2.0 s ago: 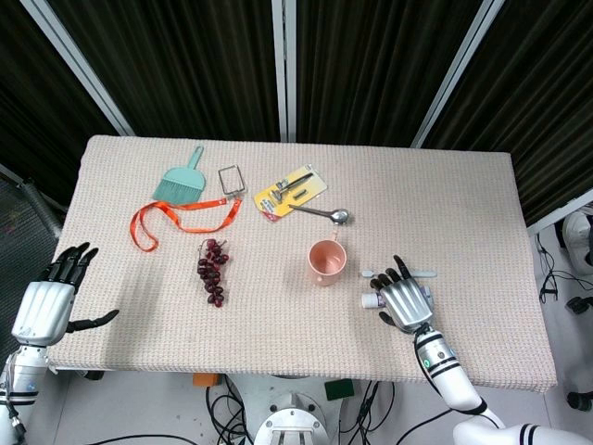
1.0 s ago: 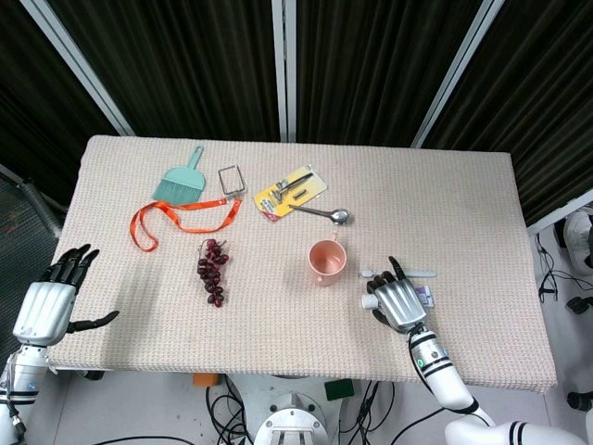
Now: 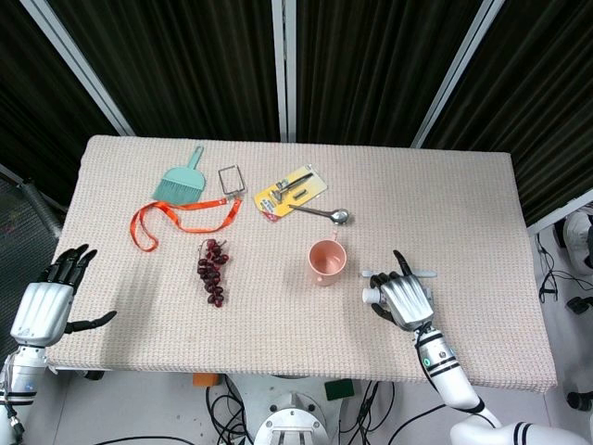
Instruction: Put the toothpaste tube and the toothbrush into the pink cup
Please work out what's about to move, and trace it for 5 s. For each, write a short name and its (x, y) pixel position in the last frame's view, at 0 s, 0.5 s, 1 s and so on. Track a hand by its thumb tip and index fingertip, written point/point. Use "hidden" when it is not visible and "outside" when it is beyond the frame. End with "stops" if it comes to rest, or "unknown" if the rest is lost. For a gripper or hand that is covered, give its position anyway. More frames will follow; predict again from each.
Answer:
purple toothpaste tube with white cap: (397, 296) (388, 280) (344, 253) (324, 241) (320, 249) (317, 256) (317, 260) stops
left robot hand: (115, 312)/(96, 250) (113, 312)/(92, 250) (108, 311)/(87, 250) (106, 310)/(84, 249) (104, 310)/(81, 248) (105, 310)/(82, 248) (102, 310)/(81, 248) (103, 310)/(83, 248) (105, 311)/(87, 249) stops
right robot hand: (372, 304)/(372, 286) (372, 288)/(374, 270) (335, 258)/(341, 238) (318, 243)/(325, 222) (312, 249)/(318, 230) (311, 259)/(316, 240) (311, 263)/(314, 241) (320, 265)/(322, 232) (368, 256)/(370, 226) (403, 276)/(404, 257) (392, 279)/(394, 265)

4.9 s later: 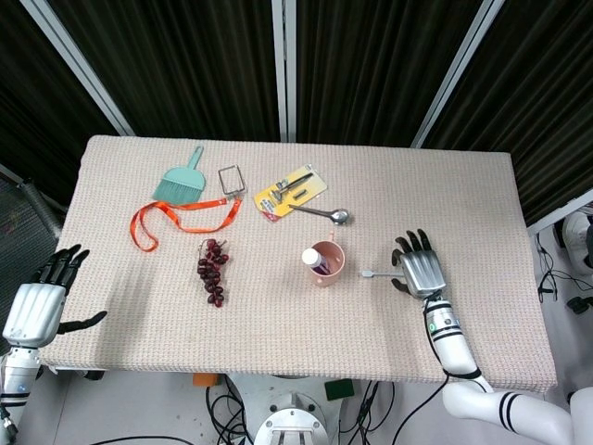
light grey toothbrush: (399, 273) (399, 273) (399, 272) (400, 273) (402, 271) (403, 269) (403, 268) (403, 267) (416, 255) (400, 241) (366, 235)
right robot hand: (393, 280)/(395, 264) (388, 276)/(392, 267) (388, 274)/(393, 267) (389, 274)/(394, 266) (391, 272)/(397, 263) (392, 269)/(397, 262) (392, 268)/(397, 261) (392, 266)/(397, 259) (406, 254)/(412, 247) (387, 239)/(395, 233) (353, 231)/(361, 226)

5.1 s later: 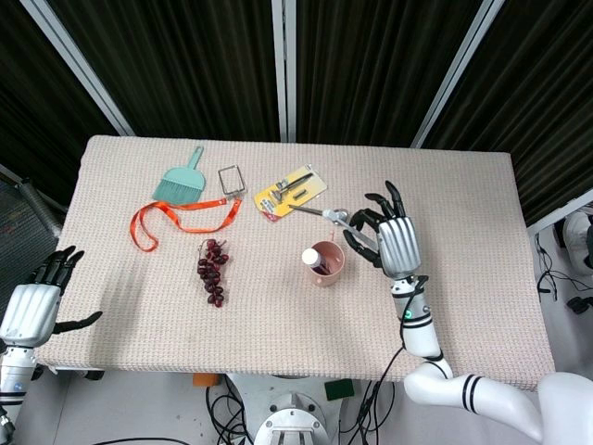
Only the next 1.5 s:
light grey toothbrush: (359, 235) (330, 241) (328, 239) (323, 246)
right robot hand: (345, 231)/(353, 226) (317, 236)/(324, 230) (319, 235)/(326, 230) (320, 253)/(337, 205)

